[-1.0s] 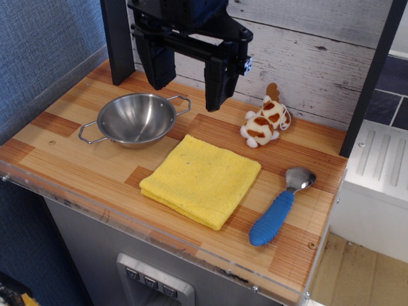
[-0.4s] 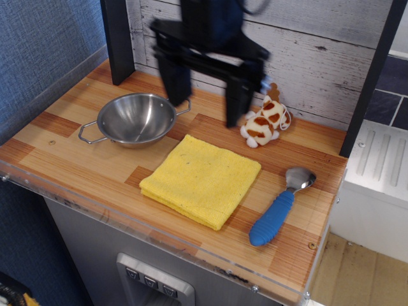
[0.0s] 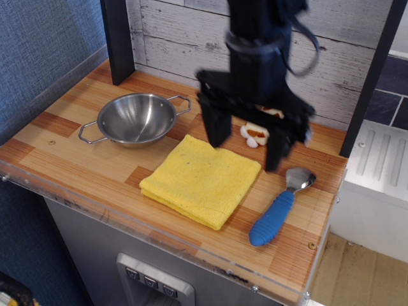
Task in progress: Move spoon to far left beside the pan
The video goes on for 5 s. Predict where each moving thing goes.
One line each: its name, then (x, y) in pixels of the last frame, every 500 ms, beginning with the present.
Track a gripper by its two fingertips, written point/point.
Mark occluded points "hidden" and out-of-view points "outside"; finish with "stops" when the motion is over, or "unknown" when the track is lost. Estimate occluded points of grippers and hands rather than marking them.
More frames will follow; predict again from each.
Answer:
spoon with blue handle: (281, 207) (281, 207) (281, 207) (285, 209) (285, 202) (271, 173) (228, 101) (126, 68) (55, 62) (45, 89) (55, 108)
black robot gripper: (218, 145)/(273, 168) (230, 198)/(282, 225) (236, 221)/(286, 246) (261, 224)/(298, 242) (263, 220)/(291, 234) (245, 190)/(275, 205) (201, 112)/(231, 123) (103, 81)/(131, 90) (29, 76)/(57, 85) (21, 101)/(45, 109) (31, 120)/(52, 128)

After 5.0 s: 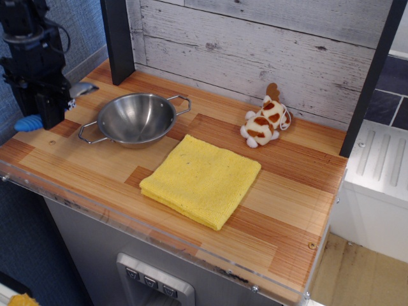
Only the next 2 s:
spoon with blue handle: (55, 108) (63, 128) (64, 131) stops
black robot gripper: (31, 120)/(52, 128) (41, 140)/(60, 149) (43, 142)/(70, 154) (41, 126)/(77, 140) (36, 98)/(75, 113)

